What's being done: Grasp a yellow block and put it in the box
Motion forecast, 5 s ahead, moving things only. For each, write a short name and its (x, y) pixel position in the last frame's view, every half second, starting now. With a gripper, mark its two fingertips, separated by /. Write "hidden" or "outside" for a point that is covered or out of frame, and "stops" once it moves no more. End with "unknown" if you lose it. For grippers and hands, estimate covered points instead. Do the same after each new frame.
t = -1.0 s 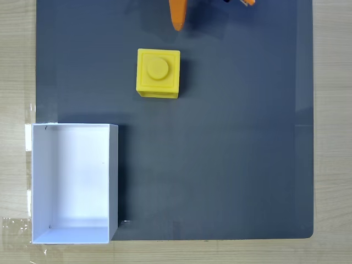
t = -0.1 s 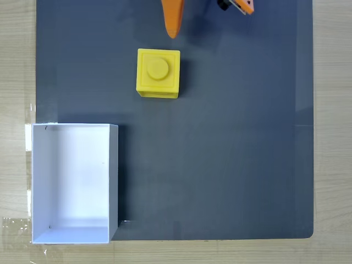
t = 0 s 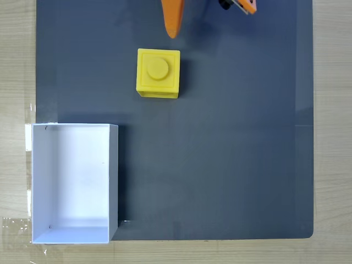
yellow block: (158, 74) (158, 74) (158, 74) (158, 74) (158, 73) (159, 71) (164, 132) (70, 189) (69, 192) stops
gripper: (173, 37)/(173, 38) (195, 45)/(196, 47) (153, 32)/(163, 65) (153, 33)/(169, 89) (159, 49)/(174, 98) (160, 53)/(168, 79) (166, 111)/(174, 140) (90, 167)/(80, 197) (83, 184)/(72, 214) (81, 184)/(70, 212) (80, 180)/(69, 208)

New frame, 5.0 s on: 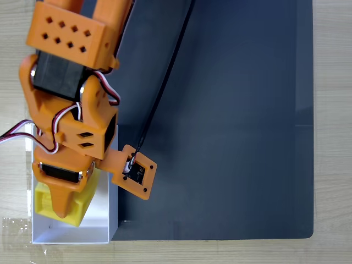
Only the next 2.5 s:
yellow block: (68, 194) (85, 199) stops
gripper: (80, 180)/(69, 208) (82, 174)/(67, 220) (91, 165)/(90, 168) (148, 47)/(148, 48) (170, 29)/(170, 29) (169, 29)/(170, 29)

